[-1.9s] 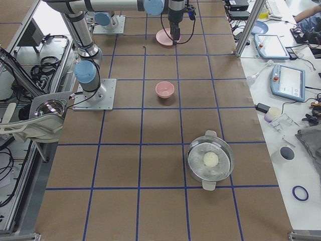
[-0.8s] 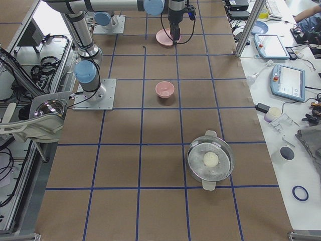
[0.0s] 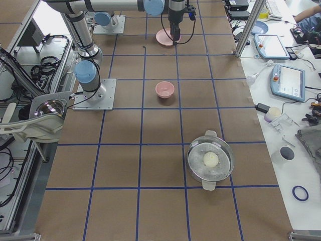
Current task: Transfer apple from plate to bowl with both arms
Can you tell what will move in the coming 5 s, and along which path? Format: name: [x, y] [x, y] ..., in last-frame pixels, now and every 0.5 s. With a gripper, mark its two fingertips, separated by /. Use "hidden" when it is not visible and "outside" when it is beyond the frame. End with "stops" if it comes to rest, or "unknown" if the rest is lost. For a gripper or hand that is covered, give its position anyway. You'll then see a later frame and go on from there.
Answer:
robot's left gripper: outside outside outside outside outside outside [175, 8]/[176, 14] [174, 17]/[177, 23] [174, 24]/[178, 29] [175, 28]/[179, 33] [175, 30]/[179, 35]
robot's right gripper: [172, 35]/[175, 45] [172, 35]/[175, 45] [172, 35]/[175, 45] [174, 36]/[176, 46] [178, 47]/[178, 57] [179, 67]/[180, 78] [174, 79]/[175, 90] [170, 86]/[171, 97] [165, 88]/[166, 99] [164, 94]/[165, 98] [166, 93]/[166, 94]

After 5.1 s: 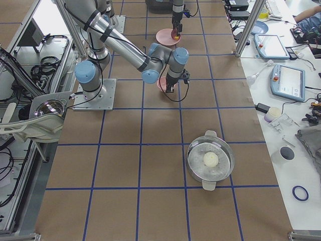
red-yellow apple: [175, 34] [174, 32] [174, 31] [174, 28] [174, 25] [173, 26] [169, 37] [167, 47] [165, 53] [164, 59] [164, 61]
pink bowl: [166, 84] [165, 72] [164, 64] stops
robot's left gripper: [175, 30]/[179, 35] [174, 31]/[177, 36] [174, 26]/[176, 31] [174, 22]/[176, 27] [176, 20]/[177, 24] [174, 23]/[174, 28] [171, 33]/[172, 37] [168, 44]/[168, 49] [166, 53]/[166, 58] stops
robot's right gripper: [167, 91]/[167, 92] [168, 76]/[168, 77] [165, 70]/[165, 71] [164, 68]/[164, 69] [164, 67]/[164, 70] [169, 61]/[169, 71] [177, 52]/[177, 62] [182, 44]/[181, 55] [182, 44]/[181, 54] [181, 46]/[180, 56] [179, 47]/[179, 57]

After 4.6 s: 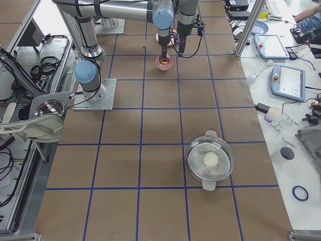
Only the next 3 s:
robot's left gripper: [166, 55]/[166, 61] [166, 54]/[166, 60] [167, 51]/[167, 59] [175, 35]/[176, 42] [176, 10]/[177, 16] outside outside
robot's right gripper: [180, 46]/[180, 56] [179, 47]/[179, 57] [179, 47]/[179, 57] [178, 44]/[178, 54] [176, 36]/[175, 46] [173, 30]/[172, 41] [173, 30]/[172, 40]

